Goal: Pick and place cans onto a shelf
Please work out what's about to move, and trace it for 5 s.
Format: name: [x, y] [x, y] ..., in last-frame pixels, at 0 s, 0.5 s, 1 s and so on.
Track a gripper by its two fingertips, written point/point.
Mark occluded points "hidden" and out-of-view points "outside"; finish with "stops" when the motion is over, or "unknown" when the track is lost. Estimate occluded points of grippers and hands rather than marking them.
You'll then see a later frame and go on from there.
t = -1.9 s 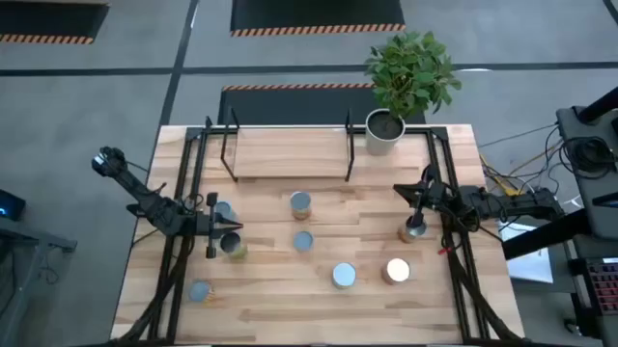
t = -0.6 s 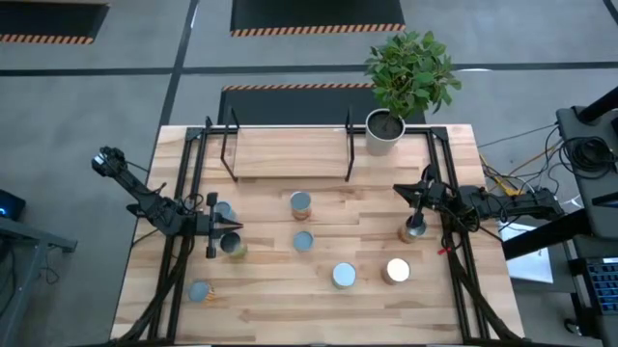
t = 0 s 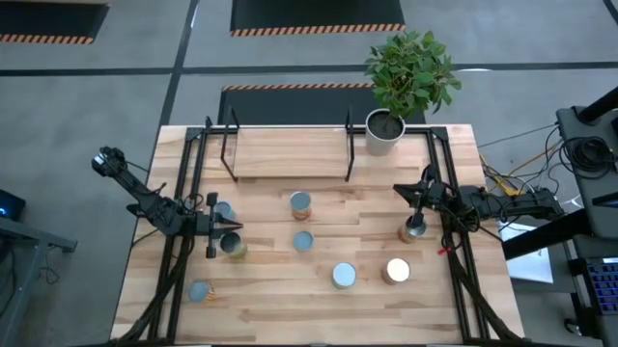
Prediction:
robot's left gripper: [243, 226]/[243, 226] [243, 226]/[243, 226] [236, 216]/[236, 216] [228, 208]/[228, 208] [227, 205]/[227, 205] [232, 209]/[232, 209] [240, 186]/[240, 186] [247, 191]/[247, 191] [262, 192]/[262, 192] [240, 206]/[240, 206] [231, 208]/[231, 208]
robot's right gripper: [390, 190]/[390, 190] [390, 190]/[390, 190] [390, 190]/[390, 190] [399, 178]/[399, 177] [411, 170]/[411, 170] [395, 171]/[396, 170] stops

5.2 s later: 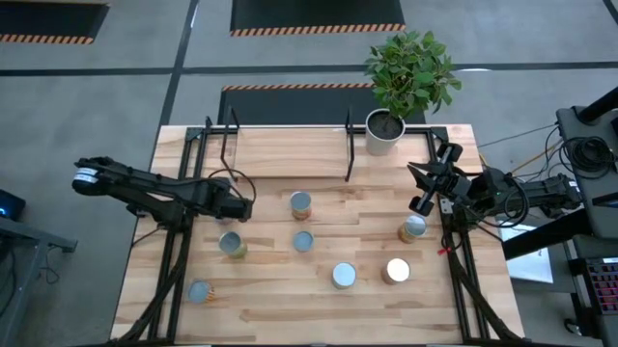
short can with blue lid: [225, 213] [225, 213] [225, 213] [225, 213] [227, 209] [239, 187] [251, 166] [255, 162] [256, 162] hidden hidden
robot's left gripper: [230, 208]/[230, 208] [224, 207]/[234, 208] [211, 207]/[230, 208] [212, 208]/[230, 208] [216, 209]/[233, 209] [239, 191]/[256, 196] [258, 156]/[273, 166] [257, 149]/[269, 161] [252, 153]/[267, 161] [251, 153]/[268, 162] [260, 149]/[276, 161]

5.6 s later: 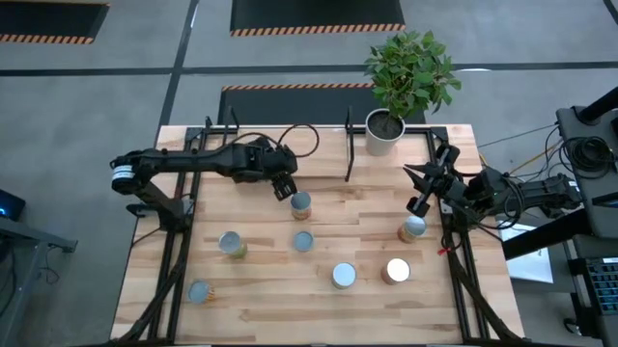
robot's left gripper: [279, 161]/[286, 173] [273, 155]/[274, 155] [267, 157]/[267, 157] [261, 161]/[261, 161] [258, 162]/[258, 162] [258, 161]/[258, 161] [290, 220]/[290, 220] [278, 233]/[278, 233] [257, 212]/[257, 212] [247, 210]/[247, 210] [244, 209]/[244, 209]
robot's right gripper: [390, 172]/[390, 172] [389, 173]/[390, 172] [389, 173]/[390, 172] [389, 172]/[390, 172] [389, 172]/[390, 172] [389, 173]/[390, 172] [389, 173]/[389, 172] [379, 175]/[379, 175] [354, 188]/[354, 188] [352, 204]/[353, 204] [351, 216]/[351, 215]

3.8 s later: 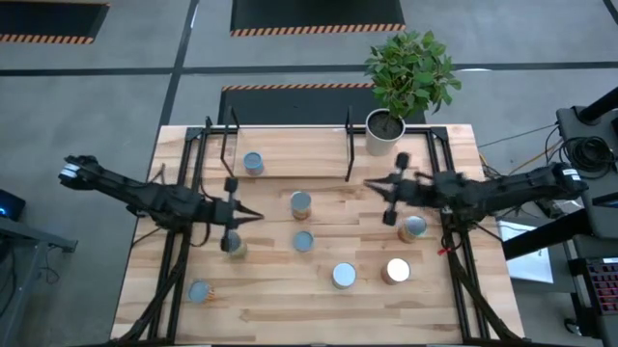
robot's left gripper: [264, 217]/[264, 217] [252, 212]/[252, 212] [244, 208]/[244, 208] [244, 208]/[244, 208] [244, 208]/[244, 208] [243, 207]/[243, 207] [243, 198]/[243, 198] stops
robot's right gripper: [360, 183]/[360, 183] [354, 199]/[354, 198] [352, 209]/[352, 208] [348, 226]/[348, 225] [344, 234]/[344, 233] [322, 228]/[322, 223] [308, 215]/[310, 195] [305, 213]/[307, 189] [302, 213]/[305, 191] [300, 213]/[302, 192] [299, 209]/[301, 192]

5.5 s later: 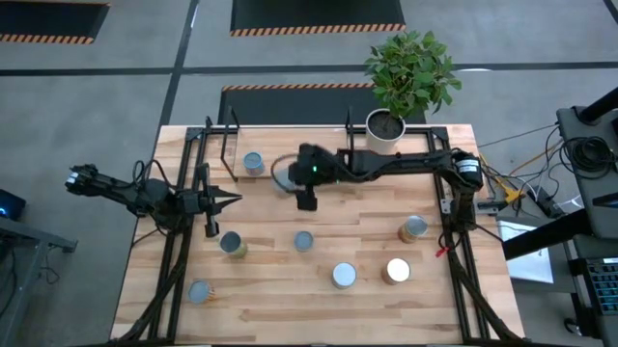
can with orange label: [286, 183] [279, 163] [284, 159] [286, 159] [286, 158] [285, 152] [284, 143] [285, 136] stops
robot's right gripper: [286, 189]/[288, 171] [282, 168]/[283, 151] [286, 164]/[287, 146] [291, 155]/[292, 135] [287, 179]/[287, 177] [290, 159]/[290, 159] [283, 149]/[283, 149] [281, 141]/[281, 141] [281, 137]/[281, 137] [299, 167]/[299, 167] [327, 191]/[327, 191]

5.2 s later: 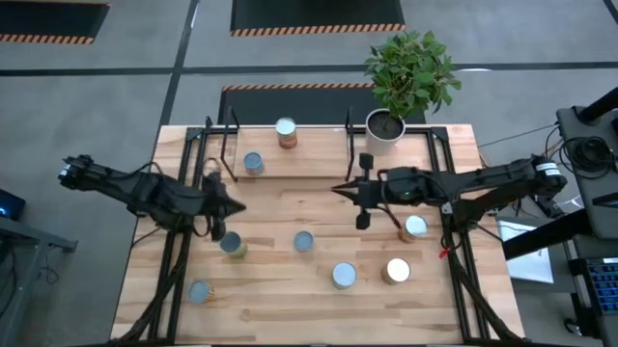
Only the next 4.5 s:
robot's left gripper: [246, 208]/[246, 208] [235, 237]/[235, 237] [230, 240]/[231, 243] [226, 233]/[234, 250] [223, 236]/[235, 254] [218, 238]/[234, 253] [223, 233]/[238, 248] [215, 229]/[231, 243] stops

